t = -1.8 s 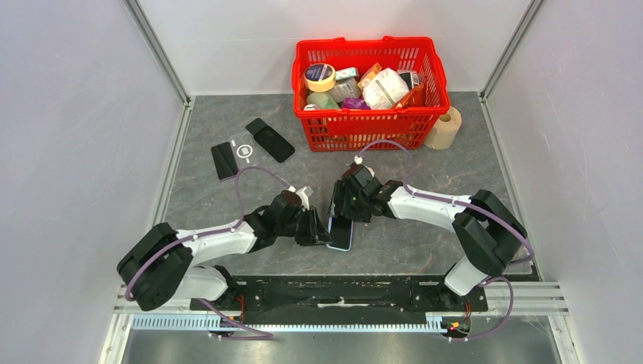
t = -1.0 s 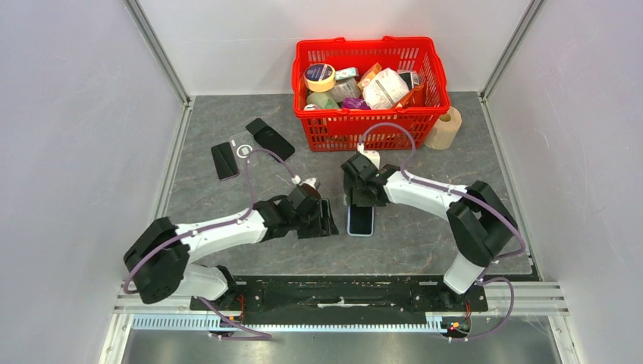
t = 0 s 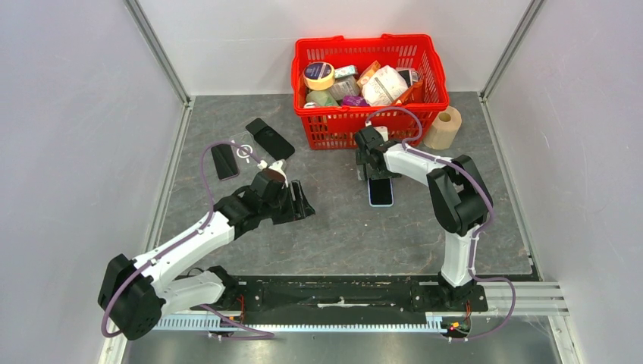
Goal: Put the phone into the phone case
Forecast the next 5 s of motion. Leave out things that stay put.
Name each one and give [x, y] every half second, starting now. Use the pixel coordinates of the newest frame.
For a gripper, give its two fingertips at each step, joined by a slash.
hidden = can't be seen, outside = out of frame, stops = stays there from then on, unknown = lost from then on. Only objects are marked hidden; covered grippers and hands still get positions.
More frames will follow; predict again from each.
black phone case: [274, 144] [274, 144] [274, 144] [274, 144] [280, 144] [296, 157] [321, 202] [327, 214] stops
robot's left gripper: [296, 215]/[313, 211] [283, 205]/[301, 197] [269, 167]/[281, 159] [266, 150]/[273, 144] [270, 149]/[270, 149] [283, 155]/[283, 155] [313, 214]/[313, 214] [301, 206]/[320, 202] [253, 148]/[270, 136] [259, 140]/[276, 129] [260, 143]/[276, 132]
robot's right gripper: [370, 177]/[394, 175] [367, 174]/[393, 175] [369, 192]/[394, 196] [371, 193]/[396, 197] [373, 197]/[398, 202] [376, 196]/[401, 200] [377, 195]/[402, 199] [376, 195]/[402, 199] stops

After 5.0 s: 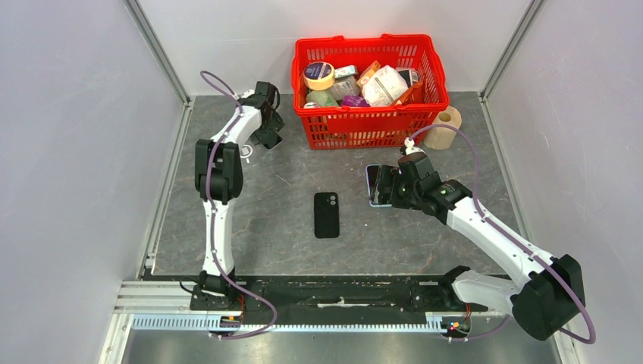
black phone with silver edge: [264, 133] [264, 133] [264, 133] [265, 133] [266, 132] [267, 132] [268, 131] [268, 131] [268, 132] [268, 135] [272, 149]
robot's left gripper: [260, 143]/[277, 131] [260, 144]/[277, 133] [261, 143]/[276, 133] [262, 145]/[279, 136] [262, 146]/[281, 135] [264, 145]/[282, 134] [264, 145]/[282, 132] [264, 144]/[282, 130] [262, 142]/[279, 129] [263, 143]/[278, 133] [266, 159]/[281, 150]

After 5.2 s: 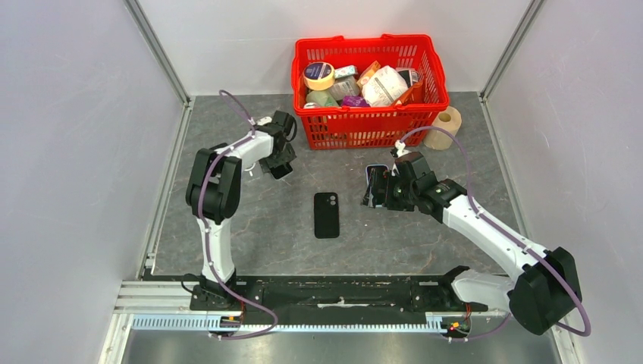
black phone with silver edge: [276, 161] [286, 184] [289, 198] [292, 208] [292, 210] [295, 208] [314, 204] [326, 205] [326, 210] stops
robot's left gripper: [271, 170]/[288, 162] [281, 192]/[299, 186] [286, 209]/[304, 202] [288, 217]/[305, 210] [288, 219]/[305, 212] [289, 221]/[310, 213] [294, 205]/[307, 201] [301, 216]/[307, 214] [309, 214]/[313, 212] stops
robot's right gripper: [363, 202]/[387, 204] [351, 200]/[373, 204] [319, 183]/[336, 188] [299, 191]/[312, 194] [297, 203]/[300, 204] [297, 202]/[297, 202] [323, 190]/[323, 190] [334, 202]/[334, 202] [332, 205]/[332, 205] stops

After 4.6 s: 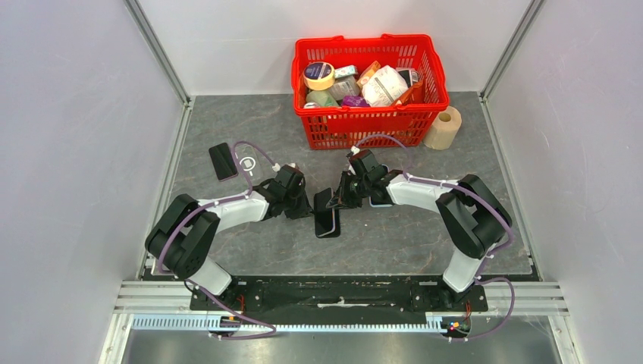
robot's left gripper: [311, 214]/[314, 213] [311, 214]/[314, 213] [313, 215]/[316, 214] [313, 217]/[316, 216] [317, 224]/[319, 224] [318, 225]/[318, 225] [316, 227]/[316, 227] [318, 228]/[318, 228] [318, 228]/[318, 228] [318, 227]/[318, 227] [313, 222]/[313, 222]
robot's right gripper: [330, 207]/[330, 207] [330, 206]/[331, 206] [334, 206]/[344, 207] [337, 207]/[352, 208] [342, 219]/[352, 219] [341, 222]/[348, 222] [342, 225]/[346, 225] [341, 227]/[343, 227] [342, 228]/[343, 228] [341, 228]/[341, 228] [329, 227]/[329, 227]

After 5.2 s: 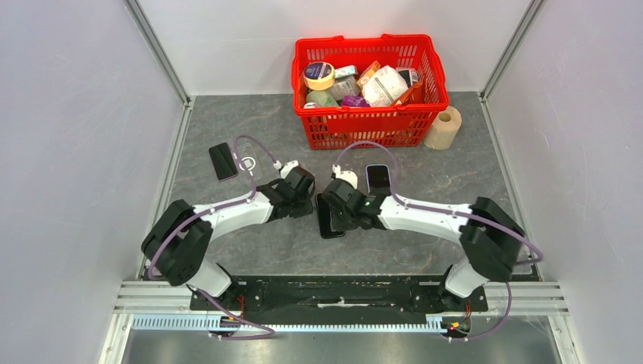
black phone case: [331, 215] [337, 218] [346, 239] [349, 246] stops
black phone with silver edge: [331, 214] [337, 217] [346, 238] [349, 246] stops
robot's left gripper: [311, 210]/[311, 210] [323, 197]/[323, 197] [358, 223]/[360, 223] [340, 218]/[349, 219] [320, 242]/[329, 244] stops
robot's right gripper: [333, 224]/[339, 224] [358, 216]/[370, 216] [376, 213]/[388, 214] [370, 237]/[380, 238] [369, 245]/[377, 246] [369, 247]/[373, 248] [370, 248]/[372, 248] [370, 249]/[373, 249] [369, 247]/[374, 247] [371, 251]/[374, 251] [374, 253]/[374, 253]

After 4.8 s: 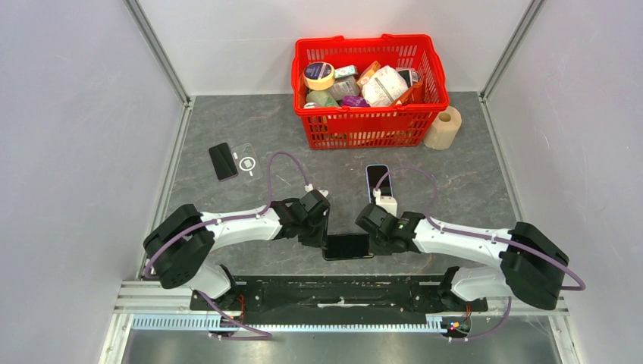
robot's right gripper: [374, 253]/[374, 253] [373, 249]/[374, 249] [372, 238]/[383, 239] [367, 241]/[373, 242] [367, 241]/[372, 241] [364, 251]/[377, 253] [363, 253]/[374, 255] [363, 253]/[373, 254] stops

